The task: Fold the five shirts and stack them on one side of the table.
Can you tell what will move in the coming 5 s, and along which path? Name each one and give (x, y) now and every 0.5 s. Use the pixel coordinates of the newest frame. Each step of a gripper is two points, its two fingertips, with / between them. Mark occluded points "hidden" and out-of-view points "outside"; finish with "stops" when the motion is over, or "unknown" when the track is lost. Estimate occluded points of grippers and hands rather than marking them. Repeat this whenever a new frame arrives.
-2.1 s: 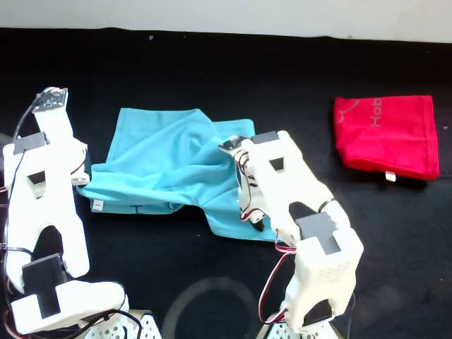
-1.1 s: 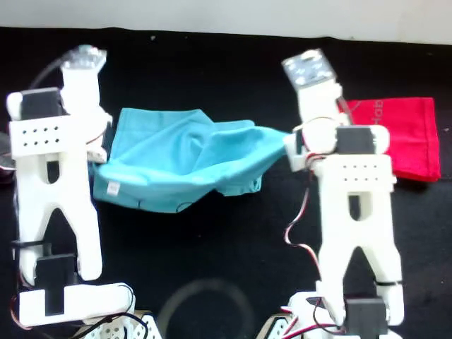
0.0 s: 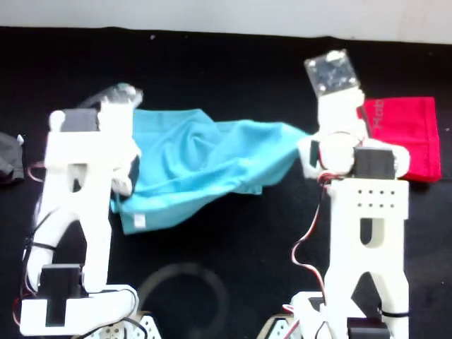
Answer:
turquoise T-shirt: (196, 164) (200, 171) (202, 175) (204, 174) (204, 174) (204, 173) (204, 171) (206, 167) (217, 154) (228, 154) (239, 153)
left gripper: (112, 203)/(119, 203) (116, 214)/(134, 221) (129, 226)/(153, 239) (143, 231)/(166, 247) (146, 233)/(167, 249) (155, 240)/(172, 251) (163, 242)/(174, 248) (158, 224)/(164, 226) (135, 173)/(142, 175) (102, 152)/(110, 154) (69, 131)/(77, 133)
right gripper: (313, 144)/(321, 143) (316, 166)/(324, 164) (327, 175)/(335, 173) (342, 166)/(350, 164) (345, 162)/(353, 160) (345, 162)/(353, 160) (344, 162)/(351, 161) (341, 160)/(349, 159) (350, 133)/(358, 131) (373, 102)/(385, 100) (396, 70)/(411, 69)

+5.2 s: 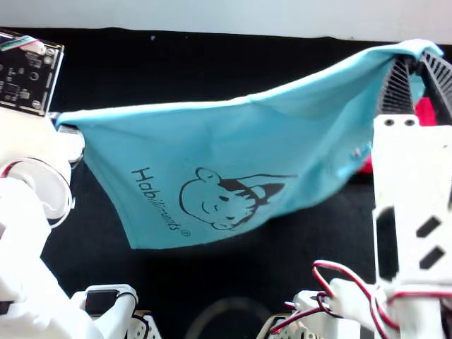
turquoise T-shirt: (243, 153) (262, 170) (244, 206) (230, 174) (217, 147) (216, 158) (216, 169) (215, 179) (221, 182) (225, 189) (226, 194)
left gripper: (56, 122)/(64, 125) (49, 121)/(58, 127) (28, 143)/(38, 161) (84, 116)/(93, 118) (85, 76)/(93, 78) (93, 96)/(101, 97) (102, 115)/(109, 117) (110, 134)/(117, 136) (110, 176)/(116, 179) (116, 203)/(122, 206) (118, 216)/(124, 220)
right gripper: (405, 58)/(422, 57) (432, 110)/(448, 112) (439, 127)/(451, 131) (342, 58)/(355, 58) (326, 46)/(335, 45) (311, 68)/(319, 66) (296, 90)/(304, 88) (282, 112)/(289, 110) (291, 139)/(298, 138) (302, 191)/(309, 189) (311, 223)/(318, 220)

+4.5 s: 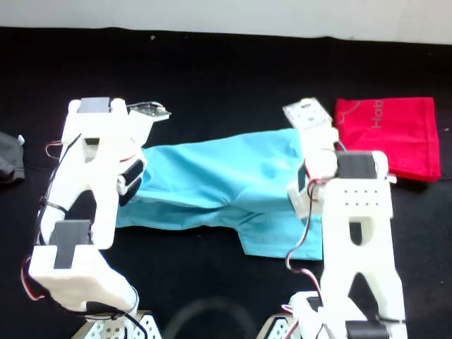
turquoise T-shirt: (225, 189) (226, 194) (225, 194) (224, 198) (222, 199) (219, 190) (218, 182) stops
left gripper: (116, 203)/(122, 206) (118, 216)/(124, 220) (120, 221)/(127, 225) (109, 199)/(125, 210) (114, 169)/(124, 172) (115, 147)/(122, 148) (105, 135)/(112, 136) (92, 128)/(100, 129) (102, 169)/(109, 171) (108, 185)/(116, 187) (113, 192)/(121, 193)
right gripper: (302, 191)/(309, 189) (311, 223)/(318, 220) (307, 236)/(319, 230) (305, 208)/(324, 199) (286, 169)/(296, 166) (282, 148)/(290, 146) (288, 131)/(296, 129) (295, 105)/(303, 104) (298, 91)/(306, 89) (285, 130)/(294, 126) (268, 181)/(279, 176)

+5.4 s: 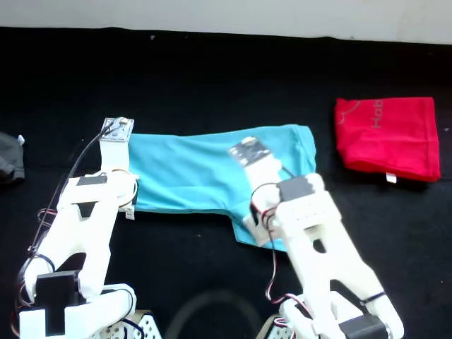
right gripper: (254, 222)/(267, 215) (261, 229)/(282, 214) (255, 224)/(275, 210) (248, 226)/(263, 214) (246, 223)/(259, 213) (245, 219)/(254, 212) (246, 219)/(253, 214) (258, 232)/(265, 227) (277, 242)/(284, 237) (287, 229)/(298, 221) (280, 216)/(295, 206)

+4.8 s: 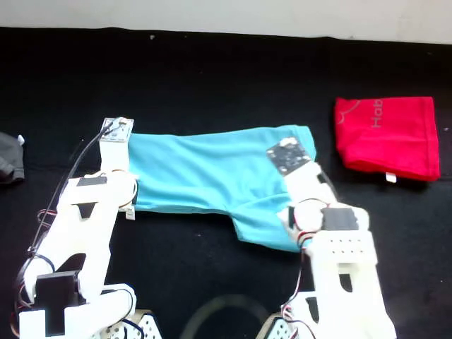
turquoise T-shirt: (218, 181) (218, 181) (218, 180) (218, 179) (218, 179) (218, 179) (218, 178) (213, 172) (207, 164) stops
right gripper: (286, 213)/(300, 203) (272, 221)/(288, 210) (293, 207)/(303, 201) (301, 198)/(309, 194) (278, 220)/(291, 210) (262, 247)/(279, 231) (270, 237)/(278, 231) (280, 203)/(287, 198) (273, 162)/(280, 157) (265, 143)/(277, 138) (267, 138)/(284, 132)

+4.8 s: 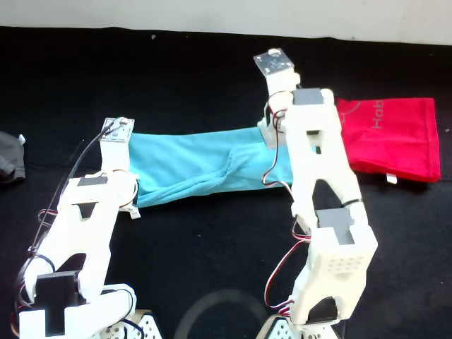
turquoise T-shirt: (208, 164) (208, 164) (208, 165) (208, 165) (208, 166) (208, 167) (208, 167) (208, 167) (200, 168) (180, 168) (171, 165)
left gripper: (117, 197)/(125, 198) (117, 197)/(125, 198) (117, 197)/(125, 198) (117, 197)/(125, 198) (117, 197)/(125, 198) (104, 188)/(115, 189) (90, 180)/(114, 178) (93, 179)/(116, 177) (101, 175)/(116, 174) (102, 162)/(113, 162) (130, 148)/(137, 149)
right gripper: (268, 135)/(287, 128) (265, 144)/(280, 137) (262, 153)/(274, 147) (227, 169)/(236, 164) (209, 181)/(217, 177) (232, 157)/(240, 154) (262, 186)/(270, 183) (279, 207)/(287, 205) (290, 209)/(298, 208) (305, 206)/(312, 207) (318, 204)/(325, 206)

